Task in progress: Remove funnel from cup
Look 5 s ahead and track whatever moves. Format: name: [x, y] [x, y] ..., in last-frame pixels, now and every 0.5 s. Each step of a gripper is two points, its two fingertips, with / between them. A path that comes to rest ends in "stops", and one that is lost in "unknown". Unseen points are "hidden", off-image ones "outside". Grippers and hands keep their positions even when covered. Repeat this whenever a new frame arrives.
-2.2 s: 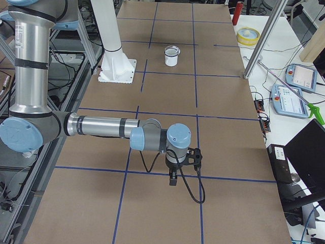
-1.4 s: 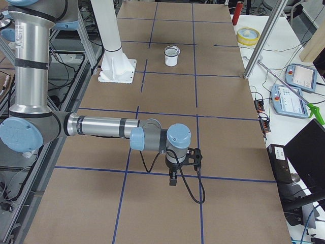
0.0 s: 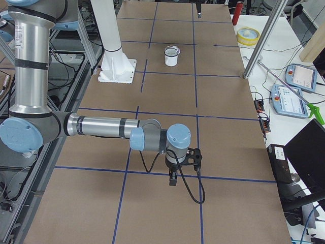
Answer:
clear glass funnel: [172, 52] [172, 52] [172, 52] [172, 52] [173, 49] [173, 44] [181, 37] [196, 38] [208, 43] [209, 46] [211, 48]
robot's left gripper: [190, 28]/[192, 32] [180, 43]/[183, 49] [173, 51]/[175, 58] [172, 53]/[174, 59] [173, 57]/[173, 57] [174, 51]/[174, 51] [182, 36]/[183, 36] [201, 35]/[202, 34] [213, 42]/[213, 41] [214, 45]/[214, 45] [214, 46]/[214, 45]

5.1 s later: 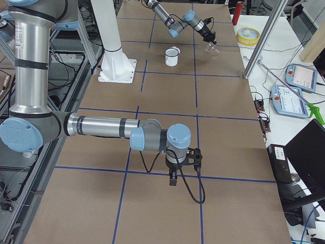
robot's left gripper: [214, 46]/[214, 46] [213, 46]/[214, 46] [209, 43]/[215, 41] [199, 35]/[202, 36] [189, 31]/[190, 34] [181, 33]/[184, 38] [177, 42]/[180, 48] [176, 44]/[179, 49] [173, 46]/[175, 51] stops

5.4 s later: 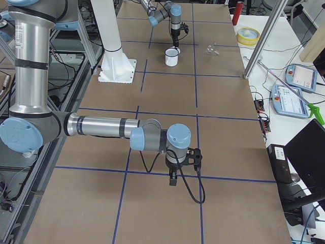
white lid with knob: [174, 51] [174, 51] [174, 51] [174, 45] [174, 37] [172, 42] [171, 47] [172, 49] stops
robot's left gripper: [173, 48]/[174, 52] [173, 48]/[174, 51] [173, 48]/[173, 51] [173, 46]/[173, 48] [174, 34]/[175, 36] [172, 39]/[173, 41] [171, 46]/[172, 48] stops

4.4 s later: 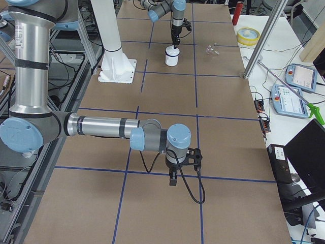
robot's left gripper: [172, 48]/[173, 50] [172, 48]/[174, 50] [172, 48]/[174, 50] [172, 48]/[173, 50] [171, 43]/[174, 48] [185, 21]/[185, 26] outside/[189, 1] outside outside outside outside

